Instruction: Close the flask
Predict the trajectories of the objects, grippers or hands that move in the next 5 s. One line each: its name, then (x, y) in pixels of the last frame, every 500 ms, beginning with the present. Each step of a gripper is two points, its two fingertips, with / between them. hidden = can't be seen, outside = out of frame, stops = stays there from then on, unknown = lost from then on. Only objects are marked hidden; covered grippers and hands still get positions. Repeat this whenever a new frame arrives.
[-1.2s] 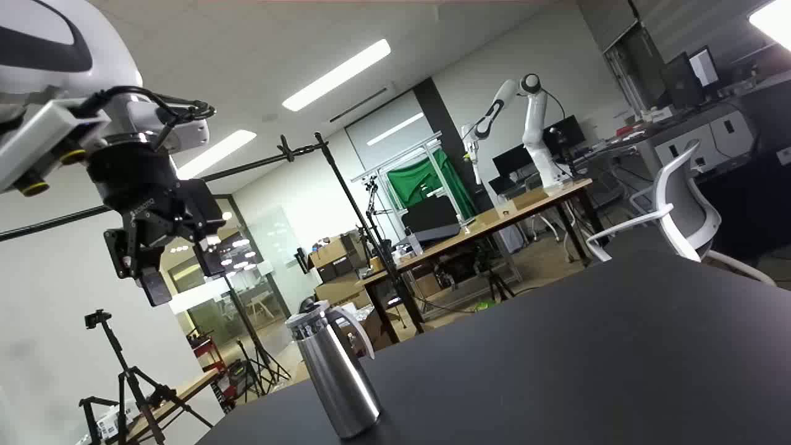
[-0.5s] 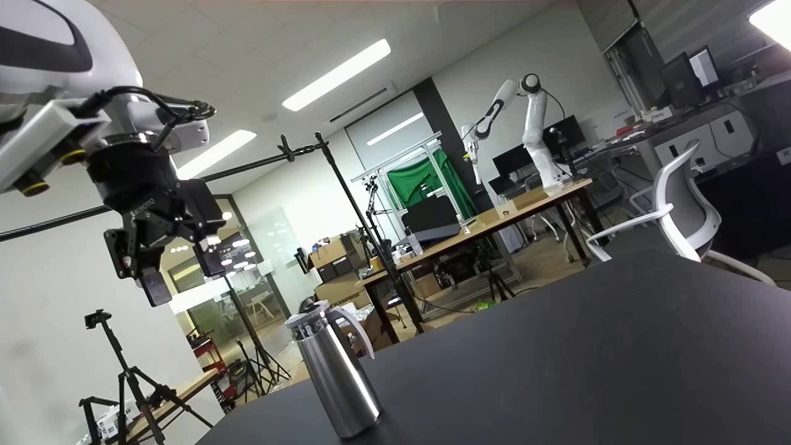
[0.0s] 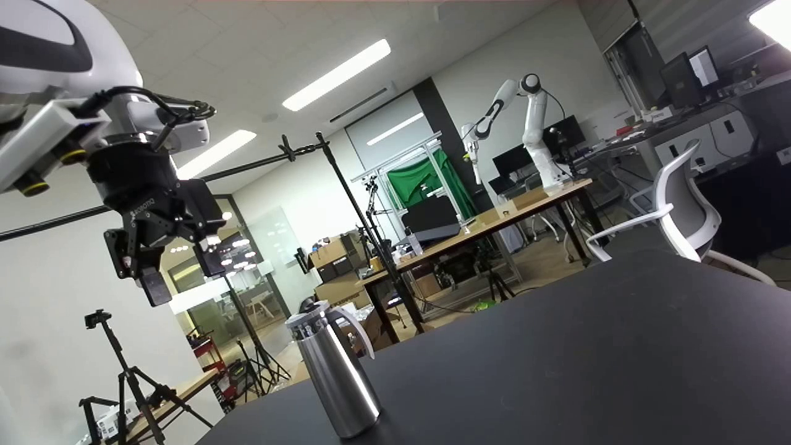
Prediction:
black two-finger gripper: (161, 302)/(215, 273) (169, 298)/(221, 270) (193, 288)/(240, 261) (258, 259)/(272, 243) (285, 237)/(283, 232) (284, 234)/(282, 231) (284, 236)/(282, 233) (285, 244)/(283, 242) (295, 268)/(295, 265) (297, 282)/(301, 279) (303, 291)/(306, 288)

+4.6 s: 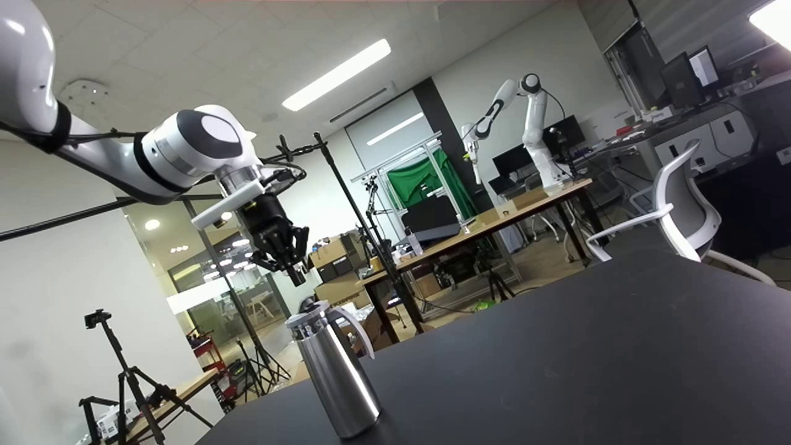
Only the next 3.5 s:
black two-finger gripper: (298, 284)/(302, 282) (304, 292)/(308, 290) (310, 300)/(314, 298) (303, 298)/(307, 296) (270, 277)/(273, 275) (237, 271)/(242, 269) (205, 287)/(236, 276) (188, 290)/(241, 272)

